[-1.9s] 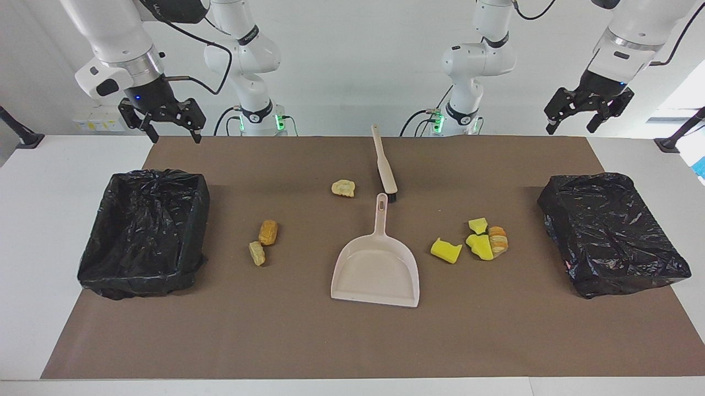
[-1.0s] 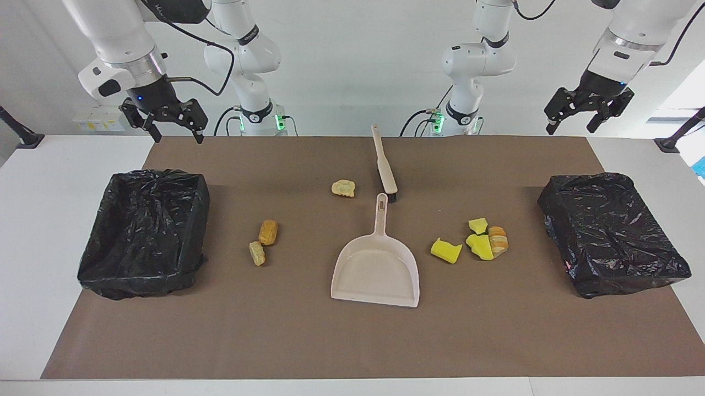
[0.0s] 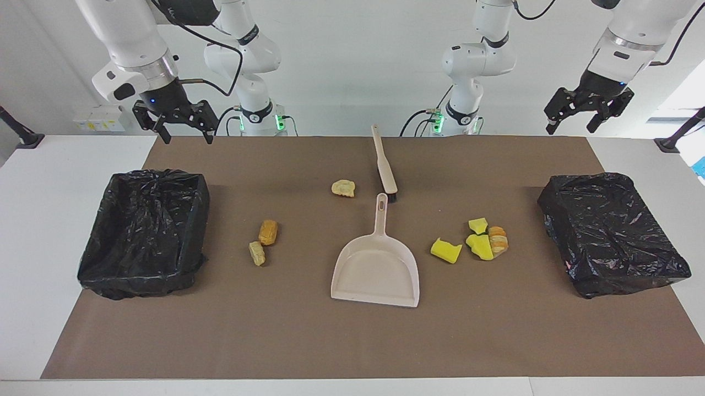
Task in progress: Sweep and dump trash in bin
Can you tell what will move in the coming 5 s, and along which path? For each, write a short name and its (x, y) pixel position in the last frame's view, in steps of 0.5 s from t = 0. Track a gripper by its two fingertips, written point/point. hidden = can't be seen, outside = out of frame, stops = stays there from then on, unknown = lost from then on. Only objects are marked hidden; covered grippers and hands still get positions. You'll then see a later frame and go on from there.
beige hand brush: (384, 167) (384, 167) (384, 167) (384, 167) (384, 167) (384, 167) (387, 167) (407, 169) (468, 174) (524, 200) (539, 232)
robot's left gripper: (552, 132)/(590, 130) (544, 132)/(582, 130) (475, 126)/(511, 127) (408, 127)/(439, 127) (375, 145)/(402, 144) (366, 151)/(391, 149) (377, 152)/(388, 151) (396, 148)/(404, 147) (461, 144)/(469, 144) (516, 178)/(525, 178) (525, 210)/(533, 209)
robot's right gripper: (170, 142)/(209, 142) (206, 166)/(244, 165) (226, 182)/(263, 181) (230, 183)/(267, 181) (240, 184)/(276, 182) (241, 186)/(277, 184) (242, 186)/(278, 184) (242, 186)/(278, 184) (286, 195)/(321, 195) (351, 204)/(383, 205) (366, 212)/(396, 214)

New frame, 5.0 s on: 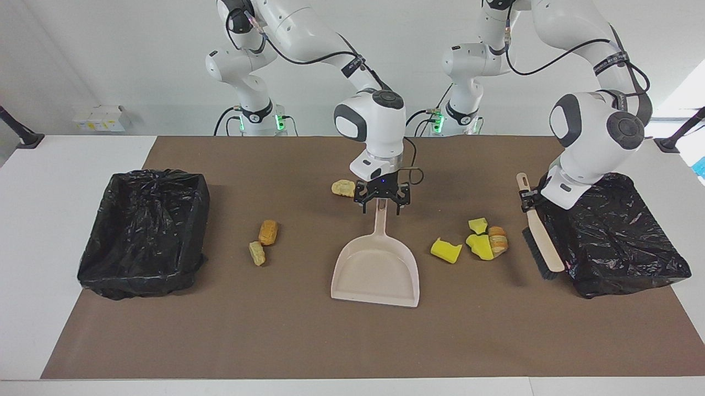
beige dustpan: (376, 263) (376, 263) (380, 263) (378, 273) (358, 258) (345, 243) (351, 235) (367, 236) (379, 235) (381, 235) (387, 235)
beige hand brush: (539, 232) (535, 232) (536, 232) (551, 229) (538, 227) (523, 225) (493, 223) (493, 226) (497, 225) (446, 223) (432, 214)
yellow sponge block: (446, 251) (446, 251) (446, 251) (446, 251) (446, 251) (446, 251) (435, 255) (428, 257) (426, 256) (412, 253) (403, 255)
irregular yellow sponge piece: (480, 246) (480, 246) (480, 246) (480, 246) (480, 246) (480, 246) (465, 252) (449, 250) (441, 248) (420, 242) (408, 241)
small yellow sponge piece: (478, 225) (478, 225) (478, 225) (478, 225) (478, 225) (478, 225) (460, 227) (449, 225) (443, 224) (423, 222) (398, 221)
striped bread piece: (498, 240) (498, 240) (498, 240) (498, 240) (498, 240) (498, 240) (476, 242) (462, 243) (456, 242) (430, 243) (421, 242)
robot's left gripper: (525, 210)/(533, 209) (524, 210)/(532, 210) (525, 210)/(533, 210) (535, 210)/(543, 209) (524, 206)/(532, 205) (510, 206)/(517, 205) (480, 205)/(487, 204) (461, 206)/(469, 205) (482, 206)/(489, 205) (433, 205)/(441, 204) (414, 196)/(421, 196)
robot's right gripper: (366, 212)/(397, 214) (366, 217)/(390, 219) (373, 220)/(384, 220) (357, 225)/(367, 223) (318, 218)/(326, 212) (301, 224)/(305, 215) (311, 223)/(312, 214) (326, 232)/(327, 223) (336, 235)/(336, 227) (337, 234)/(337, 226) (344, 233)/(344, 225)

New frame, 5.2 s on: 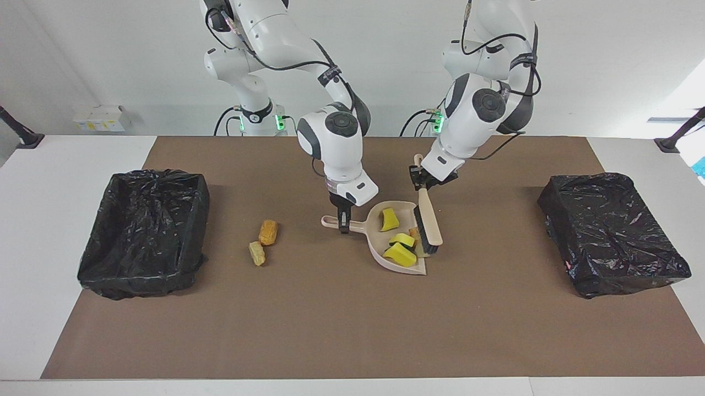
beige dustpan: (389, 235) (389, 235) (390, 240) (388, 243) (379, 244) (350, 238) (301, 234) (236, 228) (171, 216) (121, 208) (98, 204)
beige hand brush: (426, 210) (462, 212) (424, 212) (421, 200) (445, 185) (432, 174) (400, 174) (385, 179) stops
yellow sponge block: (400, 255) (400, 255) (400, 261) (395, 261) (385, 263) (355, 258) (303, 255) (235, 248) (169, 235) (120, 227) (112, 230)
irregular yellow sponge piece: (403, 241) (403, 241) (398, 246) (385, 246) (375, 247) (345, 240) (294, 237) (227, 229) (164, 215) (117, 207) (111, 210)
small yellow sponge piece: (389, 220) (389, 220) (392, 223) (387, 225) (378, 225) (350, 217) (301, 212) (238, 206) (178, 194) (132, 187) (119, 186)
striped bread piece: (418, 242) (418, 242) (412, 242) (403, 244) (395, 244) (367, 237) (317, 233) (252, 227) (188, 217) (142, 212) (135, 216)
robot's left gripper: (417, 189)/(425, 189) (451, 189)/(459, 189) (421, 192)/(428, 193) (415, 179)/(423, 180) (441, 160)/(450, 160) (425, 151)/(434, 151) (388, 157)/(395, 157) (376, 162)/(383, 161) (376, 164)/(383, 164) (377, 165)/(385, 164) (371, 165)/(397, 164)
robot's right gripper: (345, 233)/(345, 225) (345, 233)/(345, 225) (346, 235)/(347, 227) (344, 237)/(346, 229) (335, 238)/(337, 229) (298, 229)/(301, 220) (242, 233)/(245, 224) (174, 219)/(179, 210) (110, 208)/(116, 198) (49, 190)/(56, 181) (24, 181)/(31, 171)

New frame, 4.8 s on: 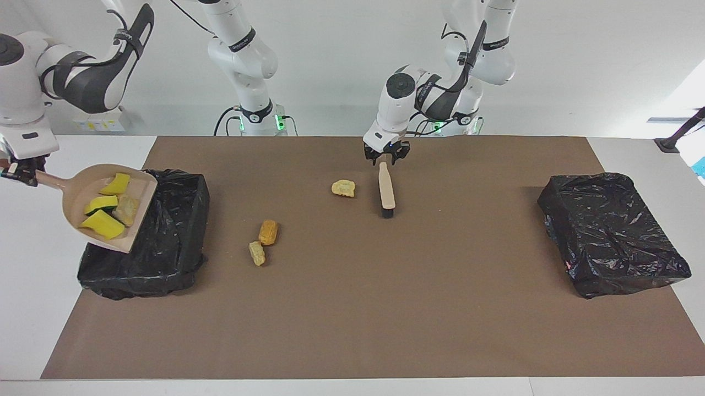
beige dustpan: (101, 205) (95, 203) (86, 200) (75, 195) (117, 195) (188, 205) (240, 237) (294, 264) (355, 271) (390, 278) (398, 280)
yellow sponge block: (102, 224) (121, 235) (133, 242) stops
irregular yellow sponge piece: (101, 205) (121, 215) (133, 220) (128, 226) stops
small yellow sponge piece: (116, 184) (122, 188) (123, 190) (128, 198) hidden (129, 199) stops
striped bread piece: (127, 210) (144, 223) (154, 230) (153, 230) hidden (153, 230) stops
robot's left gripper: (374, 164)/(390, 164) (381, 172)/(408, 169) (434, 178)/(464, 174) (484, 184)/(515, 183) (513, 163)/(546, 163) (532, 122)/(570, 122) (533, 125)/(571, 126) (532, 131)/(570, 132) (533, 132)/(571, 132) (540, 134)/(578, 134) (539, 135)/(577, 135)
robot's right gripper: (33, 184)/(40, 175) (22, 180)/(29, 170) (17, 174)/(23, 163) (7, 166)/(12, 155) (45, 168)/(49, 158) (125, 186)/(131, 176) (202, 200)/(211, 192) (264, 216)/(275, 212) (336, 222)/(346, 221) (382, 235)/(393, 234) (382, 233)/(408, 232)

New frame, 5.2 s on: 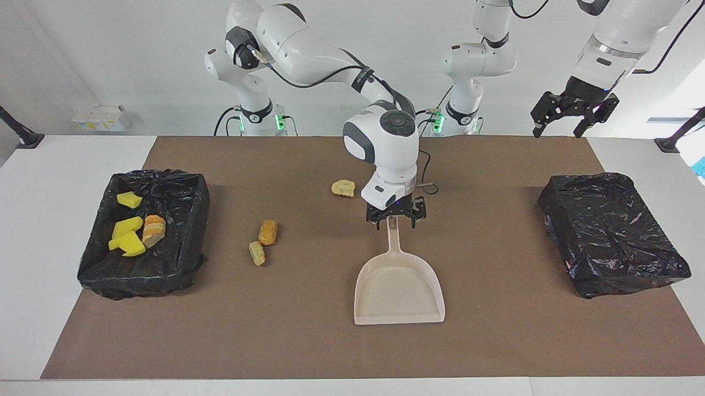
beige hand brush: (386, 181) (386, 181) (386, 181) (386, 181) (386, 181) (381, 181) (374, 180) (327, 191) (264, 215) (235, 225) (259, 225)
pale bread chunk: (257, 253) (257, 253) (257, 253) (257, 253) (257, 253) (257, 253) (257, 253) (257, 253) (257, 253) (261, 253) (274, 251)
robot's left gripper: (538, 135)/(576, 135) (538, 134)/(575, 134) (539, 134)/(576, 134) (539, 134)/(576, 134) (539, 134)/(576, 134) (533, 145)/(572, 145) (488, 194)/(527, 198) (422, 235)/(458, 238) (381, 233)/(413, 237) (380, 232)/(409, 235) (393, 233)/(403, 234)
robot's right gripper: (380, 228)/(411, 226) (375, 194)/(406, 193) (368, 163)/(397, 162) (370, 156)/(395, 155) (371, 157)/(391, 157) (377, 159)/(385, 159) (373, 157)/(381, 157) (328, 163)/(336, 163) (256, 185)/(265, 185) (228, 198)/(237, 197) (252, 199)/(261, 198)

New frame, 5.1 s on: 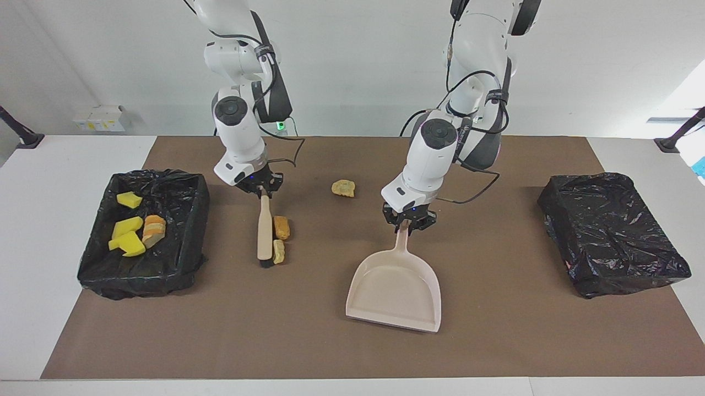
beige dustpan: (395, 284) (430, 270) (447, 230) (436, 214) (430, 212) (429, 213) (426, 213) (425, 213) (425, 214) stops
beige hand brush: (264, 225) (296, 218) (332, 207) (334, 205) (323, 194) (326, 175) (345, 175) (370, 184) (383, 191) (357, 205) (350, 225)
orange-brown nugget: (281, 228) (314, 221) (346, 208) (356, 205) (357, 205) (357, 205) (363, 206) (386, 216) (407, 227) (408, 233) (408, 234)
pale bread chunk: (278, 251) (309, 243) (348, 232) (362, 229) (363, 229) (363, 229) (363, 229) (373, 236) (381, 243) stops
pale bread chunk: (344, 188) (344, 188) (344, 188) (344, 188) (344, 188) (345, 188) (356, 190) (381, 197) (401, 203) stops
robot's left gripper: (397, 231)/(408, 234) (454, 217)/(465, 222) (494, 196)/(501, 205) (480, 189)/(484, 198) (474, 189)/(478, 198) (473, 189)/(477, 198) (470, 191)/(474, 199) (467, 191)/(471, 199) (465, 191)/(470, 199) (461, 190)/(467, 198) (459, 190)/(465, 197)
robot's right gripper: (263, 197)/(271, 197) (295, 189)/(303, 189) (325, 182)/(333, 181) (331, 179)/(339, 178) (325, 168)/(333, 168) (329, 147)/(336, 148) (352, 149)/(359, 151) (382, 169)/(390, 170) (387, 165)/(395, 165) (346, 180)/(354, 180) (342, 200)/(350, 198)

